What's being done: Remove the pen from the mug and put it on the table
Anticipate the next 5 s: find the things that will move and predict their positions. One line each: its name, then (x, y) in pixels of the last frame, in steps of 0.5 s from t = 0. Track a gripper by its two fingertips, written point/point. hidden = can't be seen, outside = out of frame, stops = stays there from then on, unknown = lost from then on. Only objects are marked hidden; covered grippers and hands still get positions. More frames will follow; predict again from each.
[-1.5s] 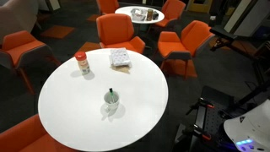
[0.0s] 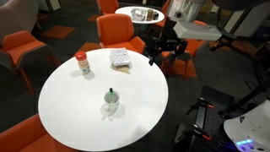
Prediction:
green pen with black cap: (112, 97) (112, 97) (112, 97) hidden hidden hidden hidden hidden hidden (116, 90) (128, 91)
gripper: (168, 63)/(150, 64) (150, 84)/(132, 85) (140, 91)/(124, 93) (132, 96)/(116, 97) (127, 96)/(114, 98) (118, 96)/(110, 97) (114, 96)/(106, 96) (113, 95)/(106, 96) (111, 95)/(109, 95) (111, 89)/(109, 89) (139, 79)/(137, 79)

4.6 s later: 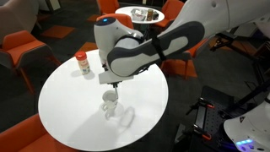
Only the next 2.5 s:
green pen with black cap: (116, 90) (131, 91) (144, 92) (145, 94) stops
gripper: (116, 86)/(114, 86) (142, 80)/(140, 80) (144, 89)/(142, 89) (145, 89)/(141, 90) (147, 79)/(136, 83) (155, 73)/(143, 78)

